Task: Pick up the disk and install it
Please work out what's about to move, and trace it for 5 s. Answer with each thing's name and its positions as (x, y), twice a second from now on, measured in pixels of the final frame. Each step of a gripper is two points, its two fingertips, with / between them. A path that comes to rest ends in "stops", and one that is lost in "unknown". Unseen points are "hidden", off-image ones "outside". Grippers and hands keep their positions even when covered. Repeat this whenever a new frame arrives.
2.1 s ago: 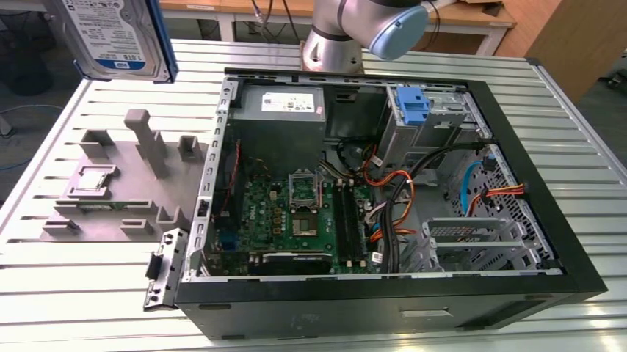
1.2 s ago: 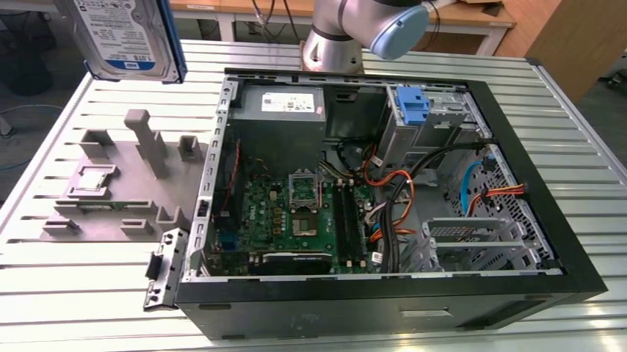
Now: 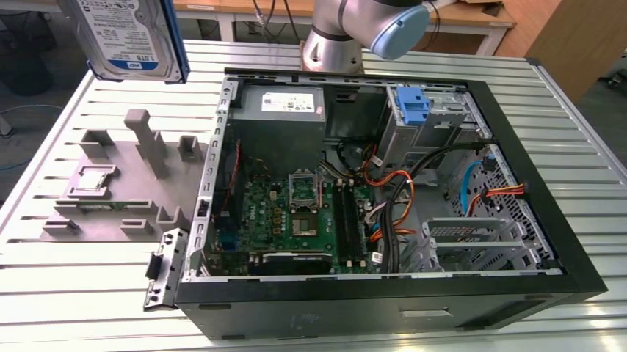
hard disk in blue caddy: (121, 10) (123, 10) (124, 13) (125, 16) (129, 19) (133, 19) (134, 20) (134, 20) (138, 20) (141, 20) (143, 21)
gripper: outside/(64, 1) outside/(66, 1) outside/(71, 2) outside/(68, 7) outside/(71, 9) outside/(77, 10) outside/(77, 10) outside/(77, 10) outside/(80, 10) outside/(87, 10) outside/(88, 11)

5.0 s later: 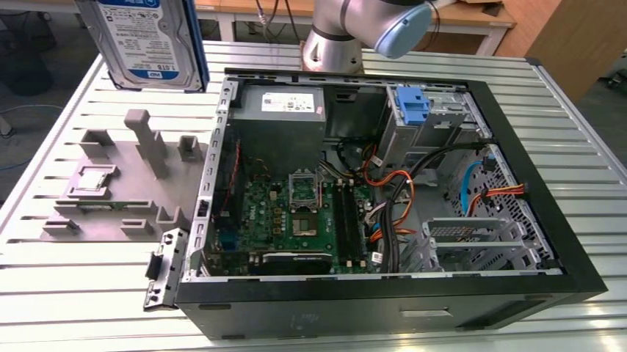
hard disk in blue caddy: (143, 21) (147, 23) (151, 25) (155, 27) (159, 29) (160, 29) stops
gripper: outside/(88, 11) (97, 1)/(86, 16) (103, 4)/(93, 19) (112, 6)/(102, 20) (114, 6)/(105, 21) stops

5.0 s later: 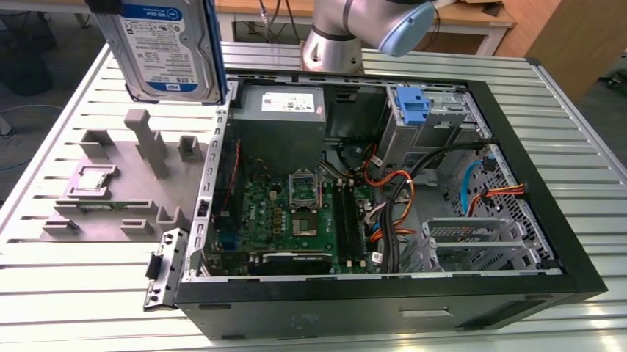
hard disk in blue caddy: (163, 32) (163, 34) (169, 35) (175, 35) (178, 35) (180, 35) (182, 35) stops
gripper: (118, 9)/(108, 23) (117, 11)/(108, 26) (124, 11)/(115, 26) (130, 12)/(122, 26) (134, 12)/(125, 27) (136, 12)/(127, 27) (137, 12)/(129, 27) stops

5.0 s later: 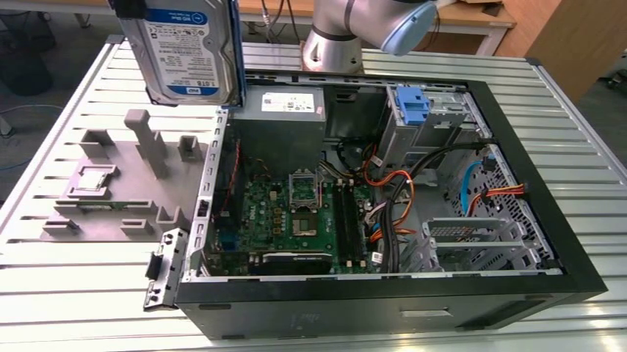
hard disk in blue caddy: (186, 35) (188, 35) (190, 35) (191, 36) (192, 36) (194, 36) (196, 36) (197, 37) (199, 38) (206, 39) (213, 40)
gripper: (142, 12)/(134, 27) (143, 12)/(134, 27) (145, 12)/(137, 27) (146, 12)/(139, 27) (148, 12)/(140, 27) (149, 12)/(142, 27) (151, 12)/(143, 27) (154, 13)/(146, 28) (154, 15)/(147, 30) (160, 16)/(153, 31) (170, 17)/(163, 32)

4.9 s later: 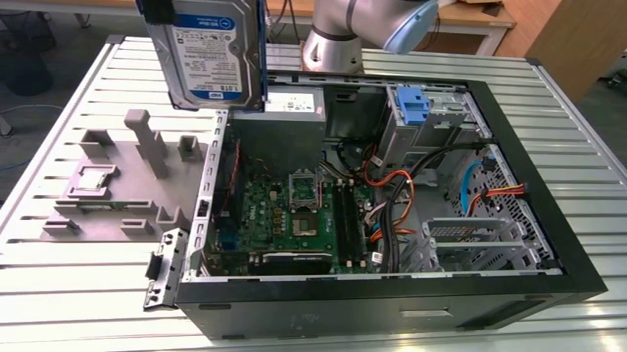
hard disk in blue caddy: (212, 40) (218, 40) (218, 40) (220, 40) (222, 41) (225, 42) (228, 44) (231, 45) (235, 46) (245, 48) (250, 52)
gripper: (168, 16)/(161, 31) (174, 17)/(168, 32) (175, 17)/(169, 32) (177, 17)/(170, 32) (180, 17)/(174, 32) (183, 17)/(177, 32) (187, 18)/(181, 33) (189, 21)/(184, 36) (194, 22)/(188, 37) (207, 23)/(202, 38) (210, 28)/(205, 43)

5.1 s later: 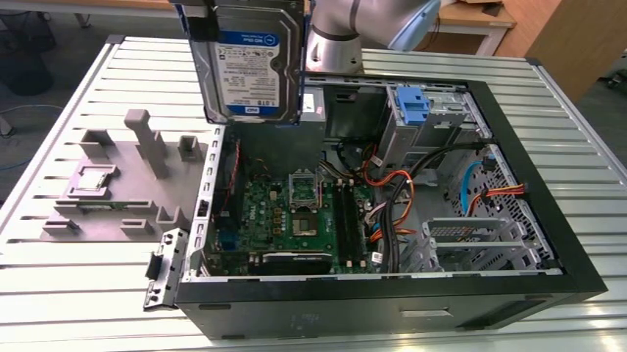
hard disk in blue caddy: (250, 55) (265, 60) (287, 62) (311, 64) (328, 65) (344, 66) (357, 67) (371, 68) stops
gripper: (209, 30)/(205, 46) (226, 37)/(222, 53) (250, 38)/(247, 55) (273, 40)/(272, 56) (293, 40)/(292, 56) (307, 41)/(308, 57) (321, 42)/(322, 58) (333, 43)/(335, 59) stops

